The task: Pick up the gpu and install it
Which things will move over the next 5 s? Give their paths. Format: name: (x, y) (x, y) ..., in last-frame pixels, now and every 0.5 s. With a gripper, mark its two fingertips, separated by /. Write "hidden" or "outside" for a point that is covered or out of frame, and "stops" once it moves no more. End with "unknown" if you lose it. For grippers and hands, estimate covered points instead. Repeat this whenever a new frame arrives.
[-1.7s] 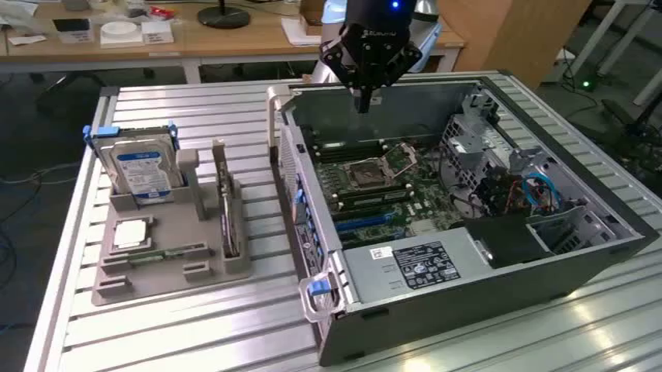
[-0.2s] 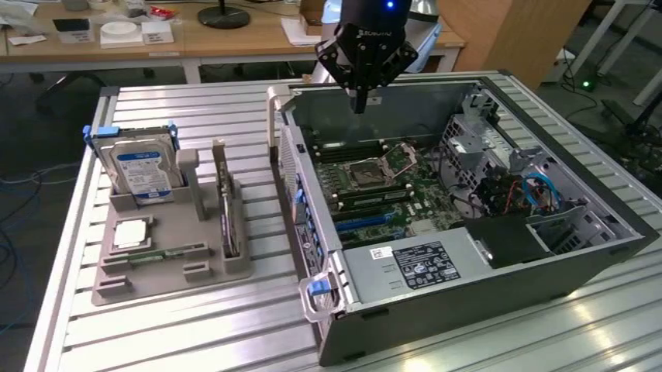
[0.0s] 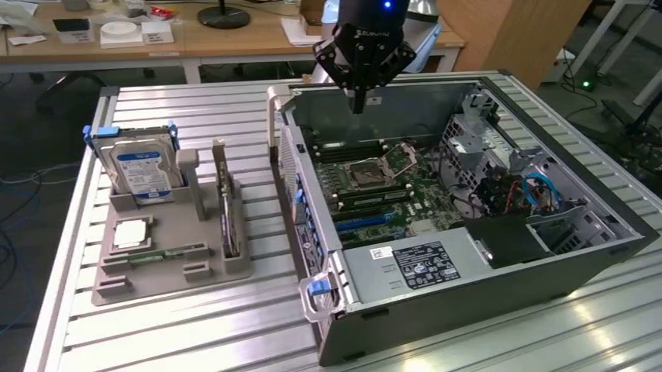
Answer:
gripper: (355, 110)/(355, 110) (351, 111)/(350, 111) (347, 111)/(347, 111) (343, 111)/(343, 111) (339, 112)/(338, 112) (334, 112)/(333, 112) (330, 113)/(329, 113) (325, 113)/(325, 113) (320, 114)/(320, 114) (316, 114)/(316, 114) (312, 115)/(312, 115)

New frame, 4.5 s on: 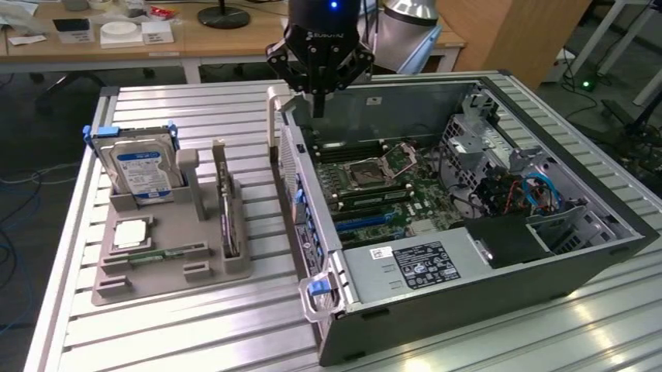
gripper: (316, 114)/(316, 114) (312, 115)/(312, 115) (308, 115)/(307, 115) (304, 116)/(303, 116) (298, 117)/(298, 117) (292, 117)/(292, 117) (288, 118)/(287, 118) (284, 118)/(284, 118) (280, 119)/(280, 119) (276, 119)/(276, 119) (273, 120)/(272, 120)

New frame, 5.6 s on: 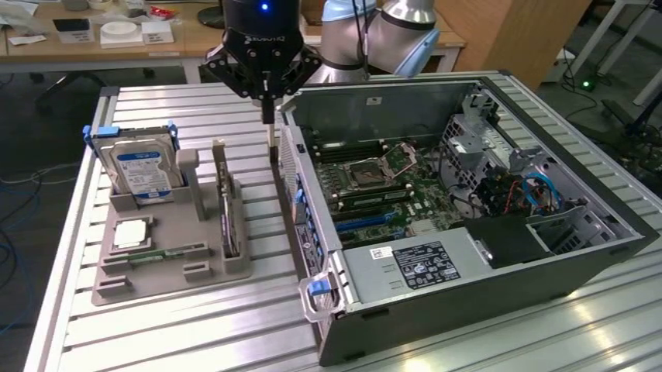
gripper: (269, 121)/(268, 121) (266, 121)/(266, 121) (264, 121)/(263, 121) (261, 122)/(261, 122) (258, 122)/(258, 122) (256, 123)/(255, 123) (254, 123)/(253, 123) (252, 123)/(251, 123) (249, 123)/(248, 123) stops

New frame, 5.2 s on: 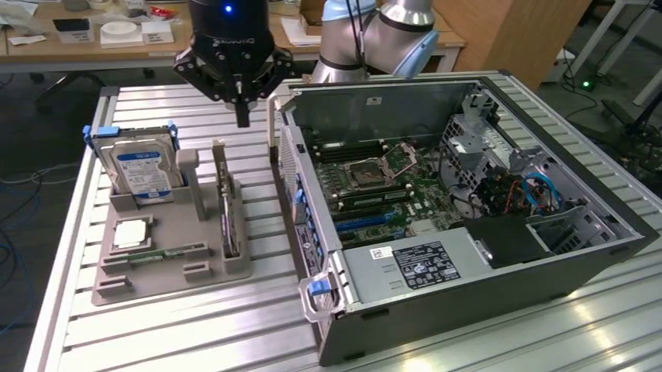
gripper: (244, 124)/(244, 124) (242, 124)/(242, 124) (241, 124)/(240, 124) (239, 125)/(238, 125) (237, 125)/(236, 125) (234, 125)/(234, 125) (231, 125)/(231, 126) (228, 126)/(227, 126) (223, 126)/(222, 126) (217, 127)/(216, 127) (215, 127)/(215, 127)

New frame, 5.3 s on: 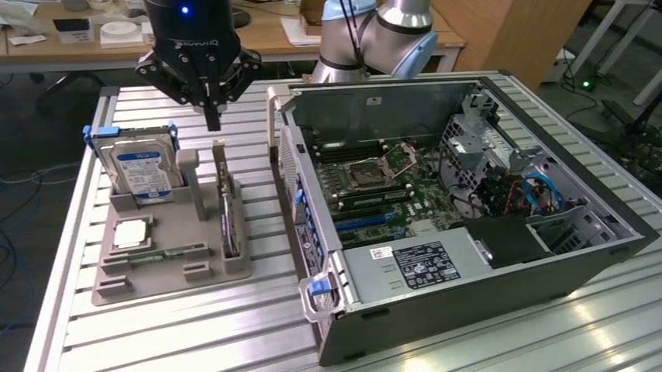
gripper: (215, 127)/(214, 127) (215, 127)/(214, 127) (220, 127)/(209, 128) (227, 126)/(201, 128) (232, 126)/(196, 128) (232, 129)/(191, 132) (232, 136)/(191, 140) (232, 142)/(192, 146) (233, 148)/(193, 153) (234, 156)/(194, 160) (234, 161)/(195, 166)

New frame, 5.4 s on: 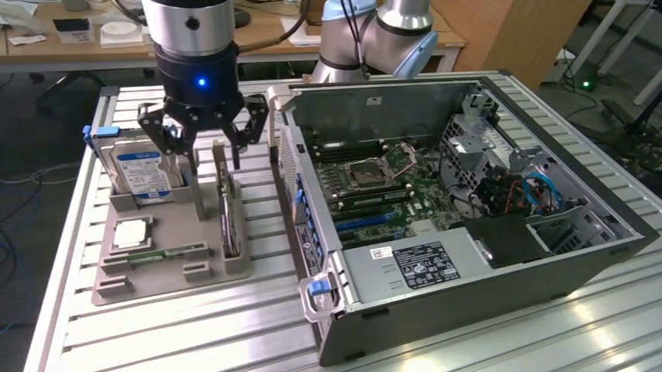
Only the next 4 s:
gripper: (235, 165)/(196, 170) (235, 170)/(197, 175) (235, 175)/(198, 180) (235, 179)/(198, 184) (234, 184)/(197, 188) (235, 186)/(193, 191) (237, 190)/(195, 195) (239, 190)/(198, 196) (243, 191)/(203, 197)

